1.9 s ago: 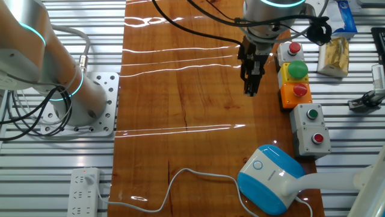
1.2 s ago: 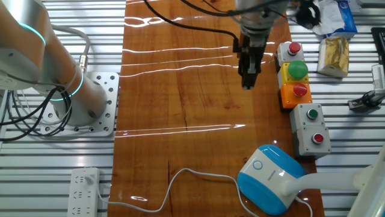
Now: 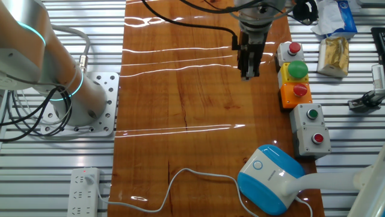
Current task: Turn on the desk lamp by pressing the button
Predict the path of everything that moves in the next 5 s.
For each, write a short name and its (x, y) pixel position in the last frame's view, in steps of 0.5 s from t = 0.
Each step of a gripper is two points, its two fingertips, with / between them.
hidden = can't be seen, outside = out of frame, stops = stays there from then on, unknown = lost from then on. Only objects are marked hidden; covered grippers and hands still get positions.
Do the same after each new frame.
gripper: (245, 80)/(245, 80) (246, 87)/(246, 87) (248, 99)/(248, 99) (254, 112)/(254, 112) (254, 126)/(254, 126) (256, 139)/(256, 139) (255, 157)/(255, 157) (253, 163)/(253, 163) (254, 163)/(254, 163) (255, 165)/(255, 165) (257, 166)/(257, 166)

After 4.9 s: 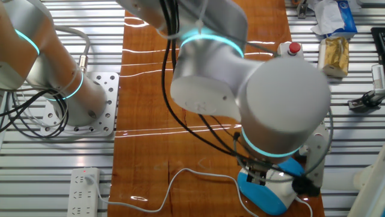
gripper: (257, 168)/(257, 168) (256, 164)/(256, 164) (260, 164)/(260, 164) (260, 166)/(260, 166) (260, 166)/(260, 166) (260, 165)/(260, 165) (259, 166)/(259, 166) (259, 166)/(259, 166) (259, 167)/(259, 167) (259, 164)/(259, 164) (257, 156)/(257, 156)

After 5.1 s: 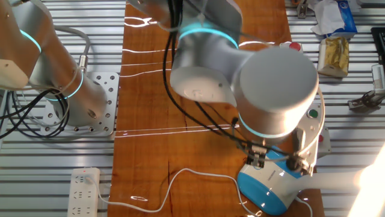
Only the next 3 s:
gripper: (257, 152)/(257, 152) (261, 125)/(261, 125) (265, 102)/(265, 102) (260, 97)/(260, 97) stops

